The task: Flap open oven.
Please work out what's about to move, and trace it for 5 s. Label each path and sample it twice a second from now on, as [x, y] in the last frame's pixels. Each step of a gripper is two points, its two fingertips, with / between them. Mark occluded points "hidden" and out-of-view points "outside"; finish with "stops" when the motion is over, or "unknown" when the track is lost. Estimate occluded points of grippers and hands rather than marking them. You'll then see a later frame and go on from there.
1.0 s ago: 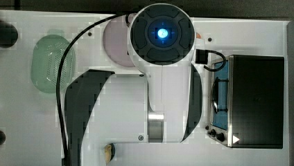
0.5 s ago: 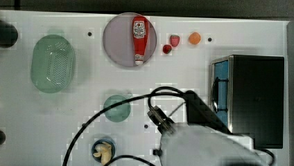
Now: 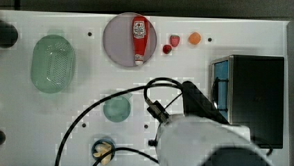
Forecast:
blue oven door with black handle: [220, 95] [220, 95] [220, 95] [220, 95] [220, 95] [220, 95] [217, 95] [208, 94] [199, 94] [196, 94] [195, 94]
gripper: [175, 131]/[164, 117] [186, 125]/[178, 117] [219, 111]/[209, 106] [236, 99]/[227, 98] [234, 98]/[226, 97] [228, 98]/[221, 97] [227, 96]/[220, 96] [210, 92]/[203, 92] [187, 94]/[182, 95] [180, 96]/[176, 97] [180, 94]/[176, 95]

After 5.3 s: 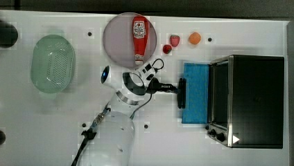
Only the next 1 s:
gripper: [175, 91]/[171, 91] [160, 78]/[155, 76] [166, 70]/[160, 65]

